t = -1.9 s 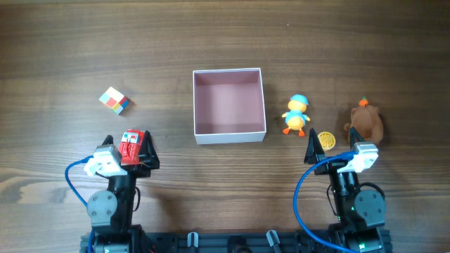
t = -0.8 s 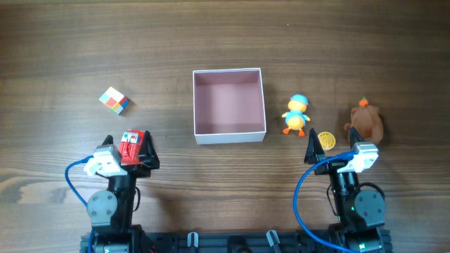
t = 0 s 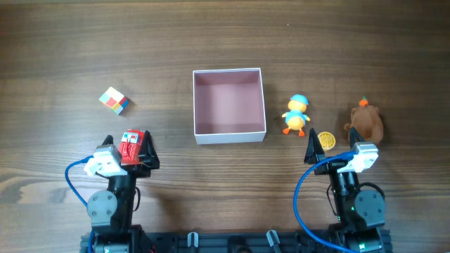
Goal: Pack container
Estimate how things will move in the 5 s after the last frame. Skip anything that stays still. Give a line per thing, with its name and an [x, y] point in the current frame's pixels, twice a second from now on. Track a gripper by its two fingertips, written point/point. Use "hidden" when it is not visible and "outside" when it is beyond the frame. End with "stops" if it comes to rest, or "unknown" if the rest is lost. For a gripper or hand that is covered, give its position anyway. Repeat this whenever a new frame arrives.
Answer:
white box with pink interior: [229, 106] [229, 106] [229, 106] [229, 106] [229, 106] [229, 106] [229, 106] [229, 106] [229, 106] [220, 106] [216, 106]
red toy truck: [131, 147] [131, 147] [131, 147] [131, 147] [133, 147] [135, 147] [134, 148] [142, 142] [209, 87] [207, 94] [201, 97]
robot's left gripper: [112, 136]/[146, 133] [111, 136]/[146, 133] [96, 110]/[136, 102] [117, 146]/[151, 137] [122, 152]/[151, 147] [126, 150]/[148, 146] [125, 151]/[146, 148] [127, 154]/[139, 151] [190, 84]/[203, 85] [197, 99]/[210, 100] [181, 85]/[218, 86]
robot's right gripper: [313, 130]/[349, 128] [310, 131]/[346, 128] [302, 112]/[339, 111] [294, 134]/[328, 138] [294, 136]/[328, 139] stops

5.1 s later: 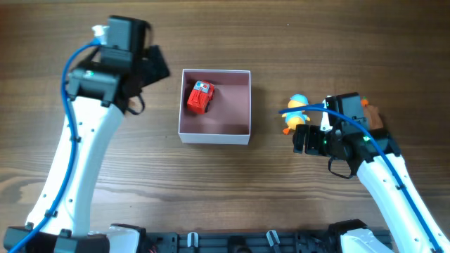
multicoloured puzzle cube: hidden [114, 100] [114, 100] [117, 100] [141, 87] [193, 96] [223, 99] stops
robot's left gripper: [119, 78]/[157, 63] [96, 107]/[117, 83] [108, 111]/[129, 87] [114, 106]/[124, 95] [144, 78]/[161, 71] [219, 83]/[235, 86] [213, 90]/[239, 97] [142, 77]/[183, 73] [110, 92]/[147, 76] stops
robot's right gripper: [295, 139]/[329, 142] [295, 139]/[329, 142] [295, 141]/[330, 145] [296, 142]/[330, 146] [319, 127]/[352, 141] [330, 131]/[364, 146] [330, 131]/[364, 146] [330, 132]/[363, 145] [296, 105]/[328, 110] [289, 111]/[316, 120] [292, 119]/[301, 120]

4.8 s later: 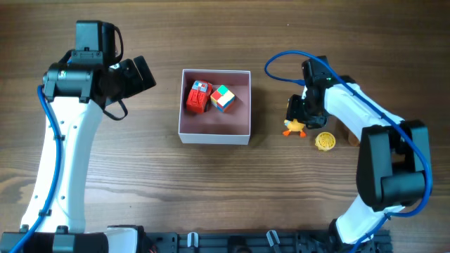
white box with pink interior: [215, 106] [215, 106] [215, 106] [215, 106] [215, 106] [215, 106] [216, 106] [218, 106] [223, 108] stops
multicoloured puzzle cube: [223, 98] [223, 98] [223, 98] [221, 100] [220, 101] [219, 102] [219, 102] [221, 103] [224, 108] [226, 111] [226, 112]
yellow toy duck with blue cap: [296, 117] [301, 120] [243, 82] [241, 85] [238, 89] [237, 91] [237, 94] [238, 98] [240, 102] [243, 104] [243, 105]
robot's right gripper: [290, 117]/[307, 121] [300, 120]/[301, 120] [245, 85]/[246, 85] [233, 92]/[234, 93] [231, 88]/[252, 89] [233, 91]/[253, 91] [239, 71]/[239, 71] [241, 100]/[241, 100] [245, 109]/[245, 109] [272, 85]/[306, 81] [366, 105]/[402, 121]

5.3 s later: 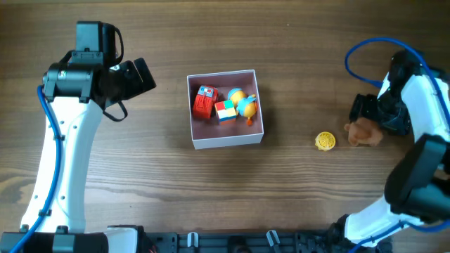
yellow toy duck with blue cap: [243, 105] [243, 105] [243, 105] hidden hidden hidden hidden hidden hidden [247, 113] [247, 113]
brown plush capybara: [366, 124] [321, 104] [277, 84] [226, 119] [223, 126] [224, 131] stops
robot's right gripper: [353, 120]/[386, 132] [364, 129]/[366, 130] [292, 87]/[295, 85] [233, 122]/[234, 120] [236, 125]/[237, 122] [230, 144]/[241, 112] [237, 122]/[239, 117] [228, 145]/[228, 145] [229, 134]/[230, 133] [321, 93]/[361, 100] [305, 136]/[335, 146]

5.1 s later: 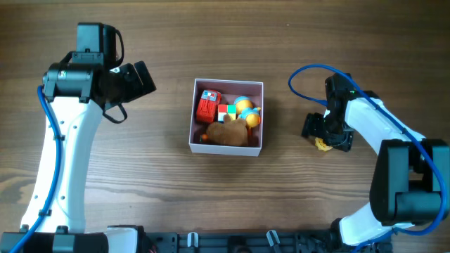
small round yellow toy: [326, 141] [288, 117] [238, 79] hidden hidden [227, 98] stops
robot's left gripper: [111, 98]/[147, 82] [111, 98]/[147, 82] [111, 98]/[147, 82] [111, 98]/[147, 82] [110, 96]/[148, 83] [117, 69]/[157, 66] [106, 116]/[151, 120] [108, 148]/[151, 152] stops
robot's right gripper: [306, 136]/[332, 145] [309, 138]/[323, 143] [231, 88]/[244, 75] [220, 108]/[238, 86] [245, 72]/[282, 59] [341, 47]/[382, 60] [350, 120]/[390, 135] [340, 135]/[372, 152] [340, 135]/[372, 153] [326, 127]/[363, 126] [309, 134]/[347, 125]

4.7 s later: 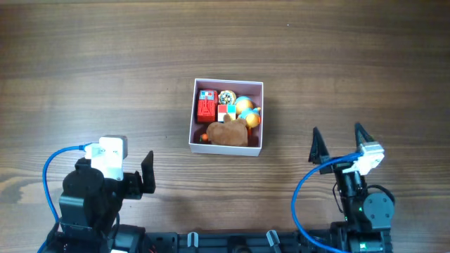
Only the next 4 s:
robot's left gripper: [108, 149]/[151, 153] [108, 149]/[151, 153] [108, 149]/[151, 153] [107, 147]/[149, 150] [119, 134]/[155, 134] stops
robot's right gripper: [316, 129]/[354, 123] [309, 134]/[347, 125] stops

